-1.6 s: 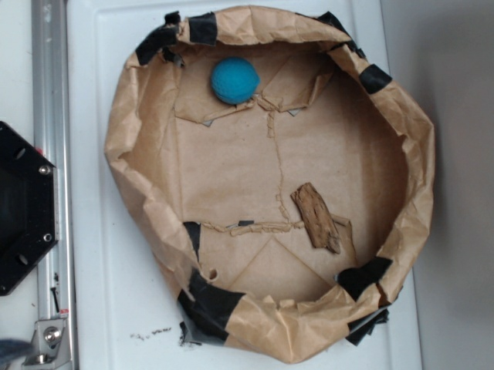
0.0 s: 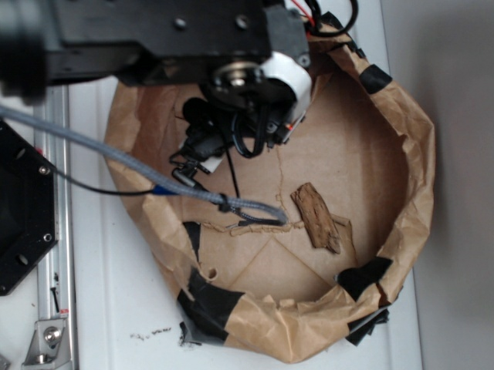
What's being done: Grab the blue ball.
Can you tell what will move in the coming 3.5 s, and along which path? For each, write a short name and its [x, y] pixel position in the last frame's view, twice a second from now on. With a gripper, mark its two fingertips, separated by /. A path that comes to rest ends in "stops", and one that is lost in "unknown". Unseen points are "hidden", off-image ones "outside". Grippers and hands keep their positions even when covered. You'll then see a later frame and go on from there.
robot's right gripper: [266, 75]/[221, 139] [245, 96]/[201, 147] [241, 74]/[192, 121] [256, 52]/[208, 97] [257, 53]/[216, 94] [247, 60]/[222, 84] [243, 61]/[223, 81] [234, 68]/[215, 90]

